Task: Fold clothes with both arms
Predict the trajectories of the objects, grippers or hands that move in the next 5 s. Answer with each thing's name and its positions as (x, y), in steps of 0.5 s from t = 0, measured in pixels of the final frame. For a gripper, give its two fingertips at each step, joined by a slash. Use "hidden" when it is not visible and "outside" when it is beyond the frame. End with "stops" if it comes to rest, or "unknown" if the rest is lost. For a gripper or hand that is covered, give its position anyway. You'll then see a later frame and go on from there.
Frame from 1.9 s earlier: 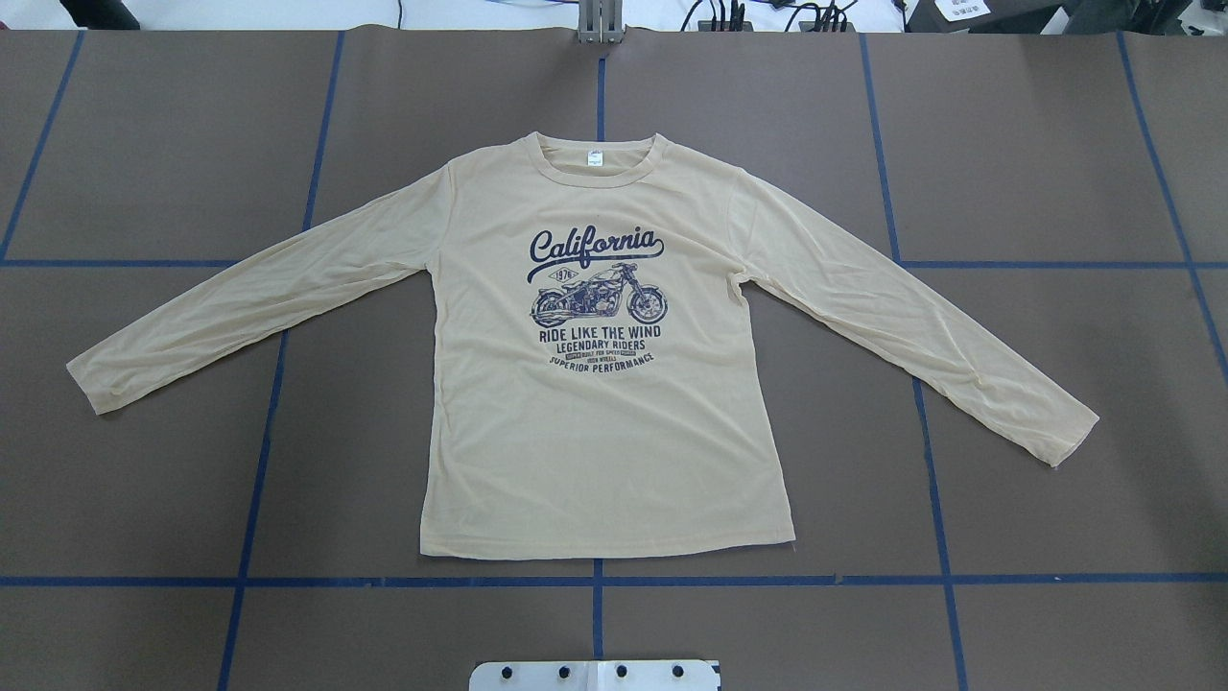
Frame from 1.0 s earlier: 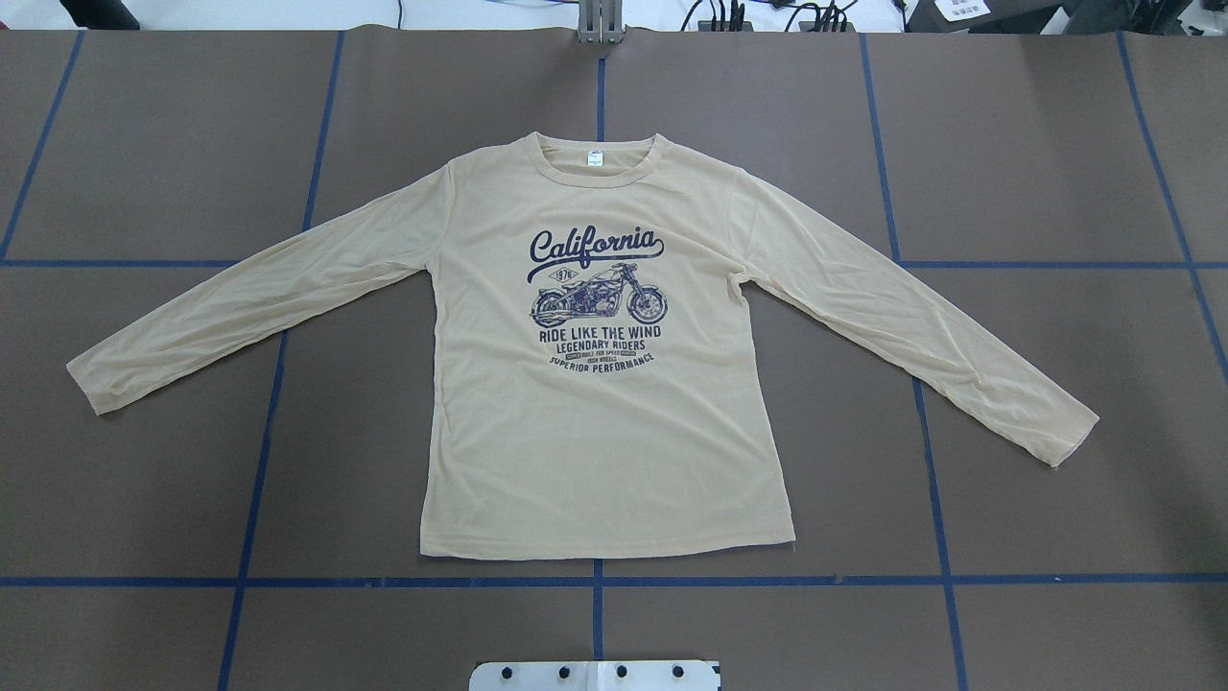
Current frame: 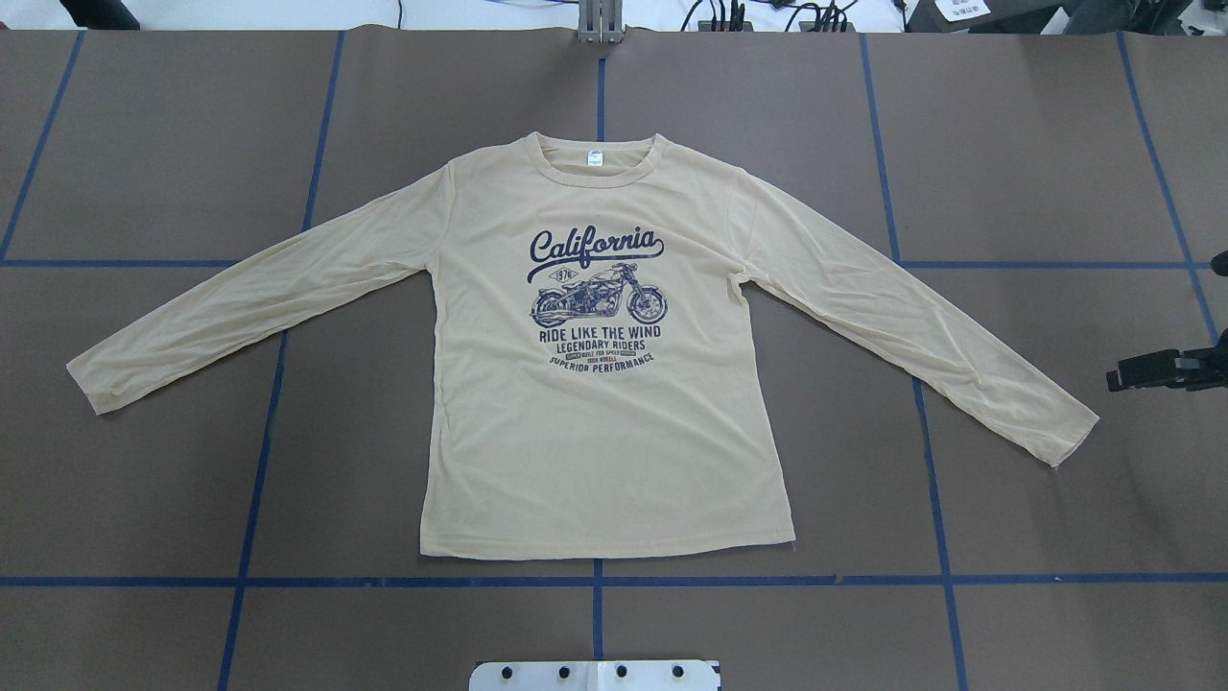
cream long-sleeved printed shirt: (597, 345) (597, 345) (597, 345) (597, 345) (597, 345) (597, 345) (597, 345) (595, 342) (585, 337) (575, 337) (565, 339)
robot's right gripper: (1113, 383)/(1184, 383) (1053, 408)/(1117, 409) (1059, 414)/(1108, 415) (1070, 416)/(1112, 417) (1072, 415)/(1104, 417) (1083, 415)/(1083, 415) (1078, 381)/(1078, 381) (1050, 279)/(1050, 279) (965, 144)/(966, 144) (819, 71)/(820, 71) (609, 66)/(610, 66)

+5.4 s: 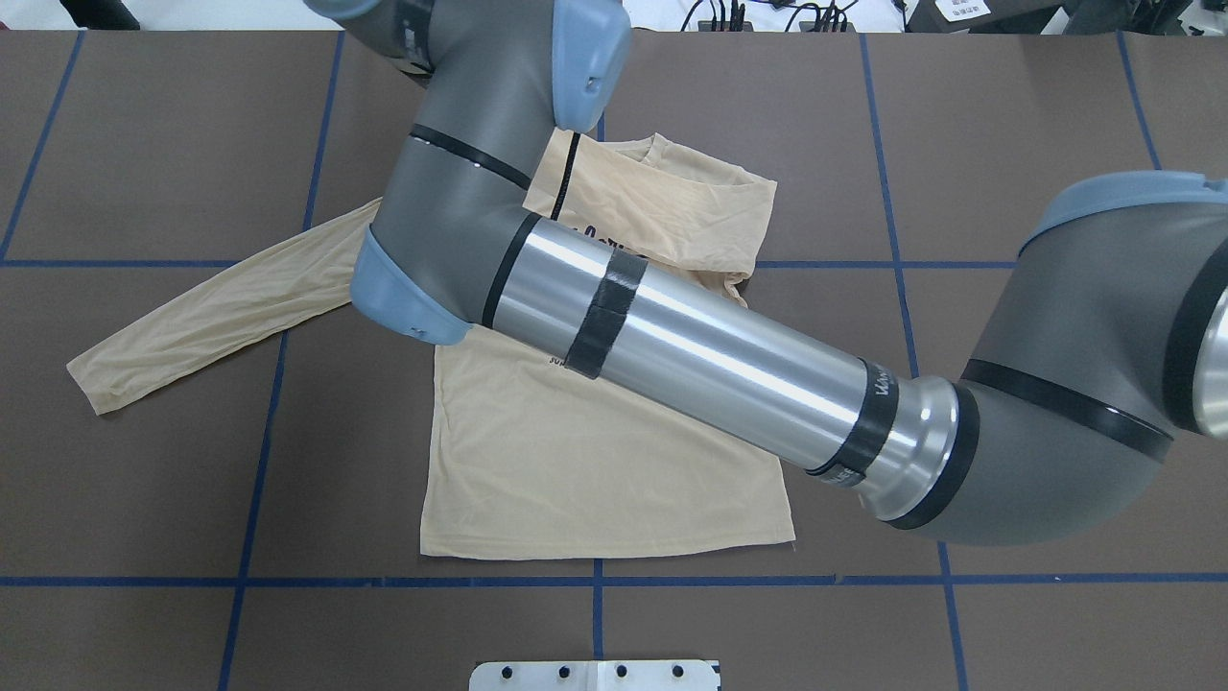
robot's left gripper: outside outside outside outside outside outside outside/(52, 367) (31, 359)/(86, 398) (54, 372)/(97, 403) (79, 376)/(112, 402) (95, 385)/(107, 394)
robot's right gripper: (483, 86)/(483, 86) (418, 118)/(418, 118) (355, 99)/(388, 117) (346, 71)/(426, 113) (512, 114)/(589, 143) (749, 172)/(830, 182) (981, 242)/(1064, 234) (1056, 282)/(1134, 272) stops

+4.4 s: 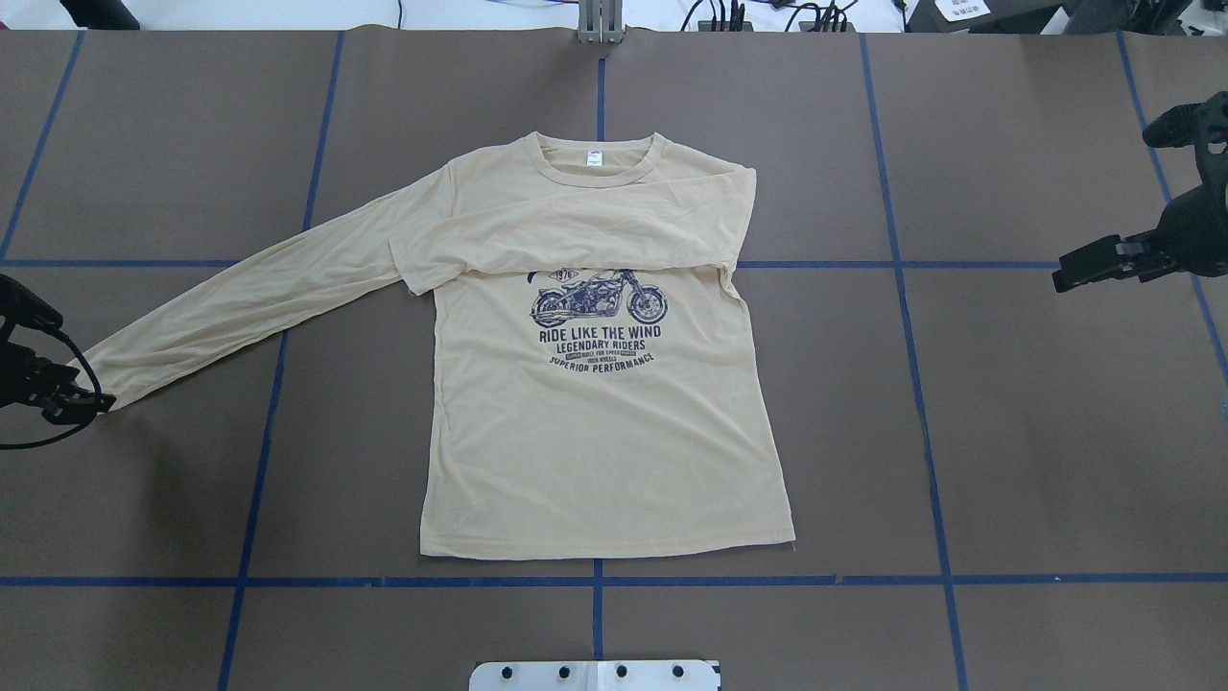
cream long-sleeved printed shirt: (553, 345) (553, 345) (554, 345) (560, 345) (572, 344) (584, 346) (594, 348) stops
robot's left gripper: (76, 376)/(110, 403) (92, 383)/(108, 395) (109, 380)/(110, 380) (178, 329)/(178, 329) (323, 232)/(324, 233) (494, 160)/(494, 160) (674, 200)/(675, 200) (736, 225)/(767, 222) (701, 232)/(781, 226) (593, 273)/(671, 277) (459, 356)/(530, 372)
robot's right gripper: (1058, 284)/(1136, 274) (1058, 284)/(1136, 274) (1058, 282)/(1135, 273) (1056, 279)/(1134, 269) (1052, 274)/(1130, 266) (1052, 274)/(1130, 265) (1052, 274)/(1129, 266) (1051, 274)/(1129, 266) (1037, 263)/(1115, 259) (938, 274)/(1016, 282) (824, 372)/(902, 385)

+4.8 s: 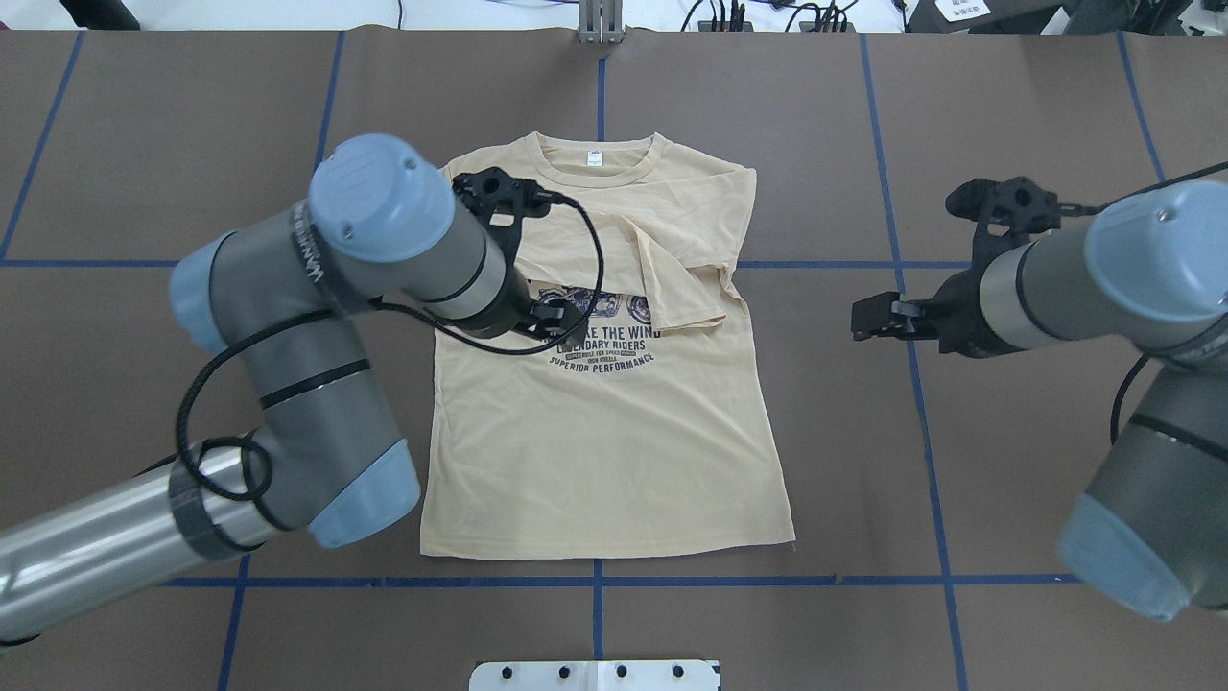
robot's left gripper: (497, 328)/(570, 340) (404, 406)/(470, 424) (398, 485)/(467, 491) (412, 519)/(465, 523) (433, 540)/(462, 543) (423, 548)/(452, 551) (420, 550)/(444, 553) (427, 552)/(434, 553) stops
robot's right gripper: (859, 332)/(938, 343) (777, 452)/(855, 464) (762, 490)/(841, 502) (762, 491)/(840, 503) (761, 492)/(839, 504) (760, 494)/(838, 506) (759, 496)/(837, 508) (759, 500)/(837, 511) (758, 521)/(831, 532) (776, 531)/(810, 535) (778, 533)/(812, 537)

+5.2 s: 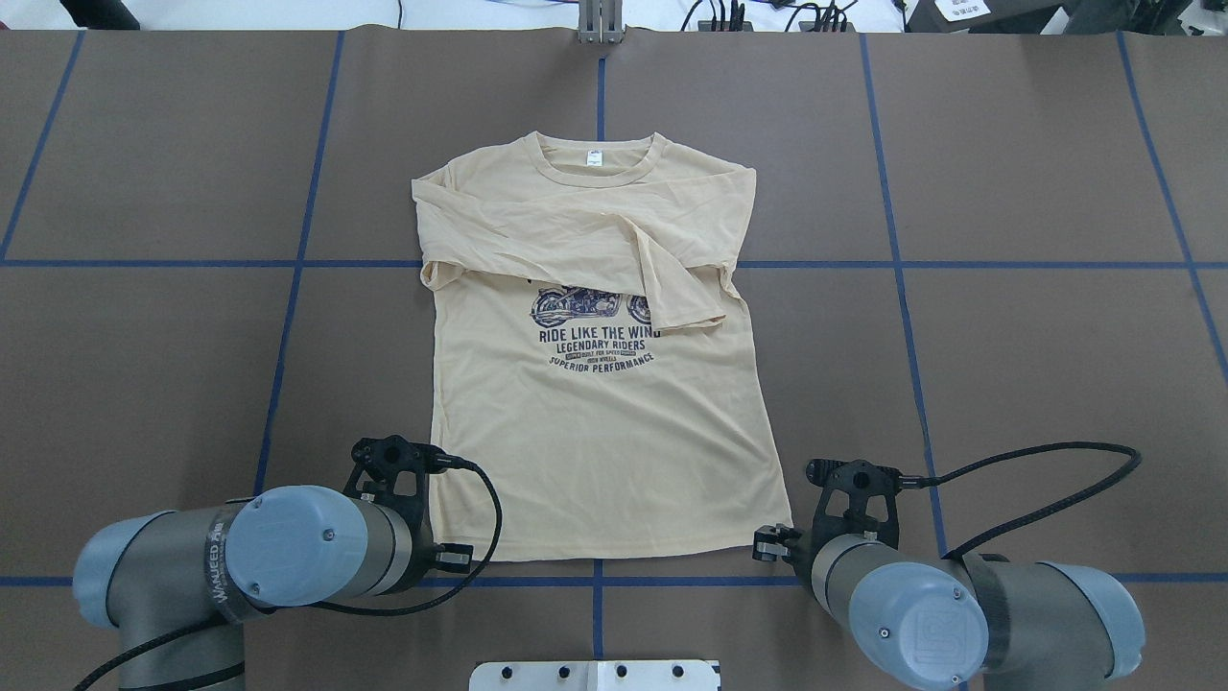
cream long-sleeved printed shirt: (597, 351) (597, 351) (597, 352) (595, 361) (600, 450) (595, 447) (593, 374) (589, 357) (585, 345) (585, 331) (583, 317)
robot's left gripper: (437, 553)/(438, 553) (438, 553)/(438, 553) (438, 552)/(439, 552) (447, 573)/(447, 573) (427, 658)/(428, 658) (406, 618)/(407, 618) (402, 425)/(403, 425) (390, 331)/(391, 331) (408, 265)/(409, 265) (408, 243)/(409, 243) (394, 231)/(396, 232)
robot's right gripper: (778, 533)/(811, 537) (780, 535)/(803, 538) (785, 536)/(786, 536) (774, 538)/(775, 538) (826, 617)/(826, 617) (822, 563)/(822, 563) (802, 392)/(802, 393) (759, 283)/(759, 283) (724, 220)/(724, 221) (719, 198)/(719, 198) (733, 183)/(734, 183)

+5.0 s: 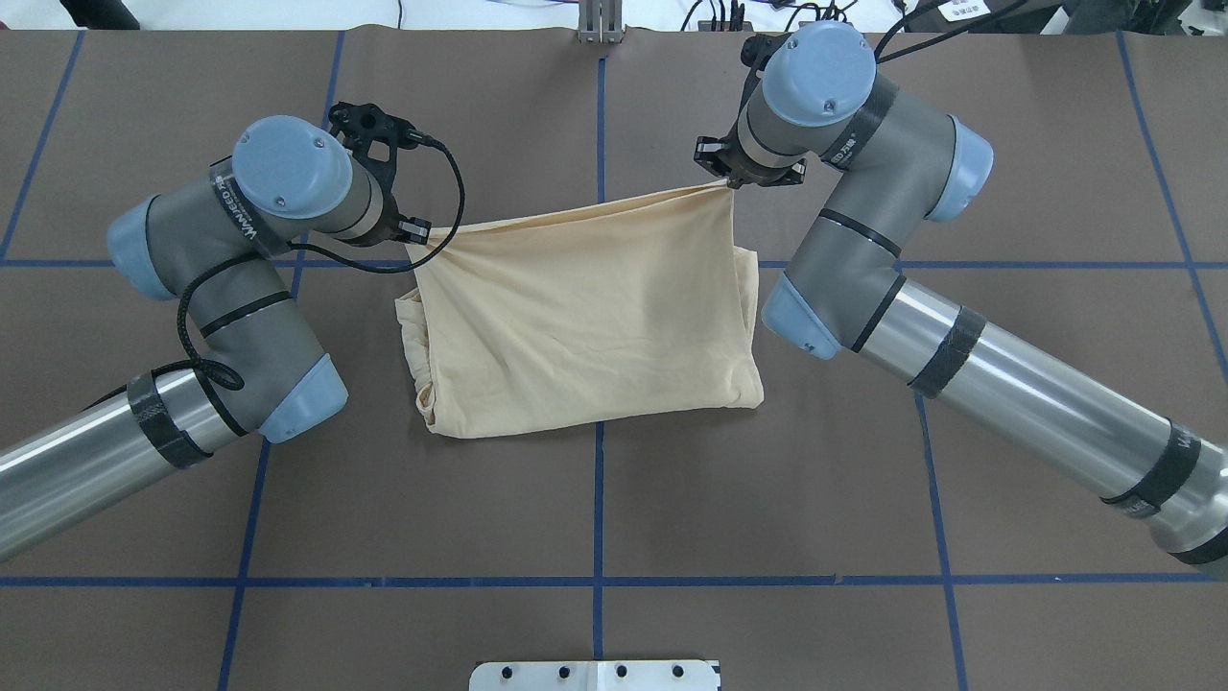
cream long-sleeved printed shirt: (583, 317) (585, 319) (585, 321) (585, 321) (585, 321) (585, 320) (575, 316) (553, 310) (539, 286) (528, 262) (520, 257)
robot's left gripper: (395, 231)/(396, 232) (377, 233)/(418, 246) (346, 282)/(411, 301) (394, 369)/(459, 384) (413, 405)/(466, 418) (422, 416)/(459, 425) (428, 419)/(431, 419) (376, 351)/(378, 352) (367, 204)/(370, 205) (412, 125)/(415, 126) (361, 129)/(402, 150)
robot's right gripper: (733, 183)/(733, 183) (718, 182)/(754, 189) (728, 184)/(796, 195) (734, 184)/(802, 195) (734, 185)/(802, 195) (733, 186)/(801, 197) (732, 187)/(800, 198) (731, 188)/(798, 199) (723, 189)/(791, 200) (722, 190)/(791, 201) (690, 189)/(759, 205)

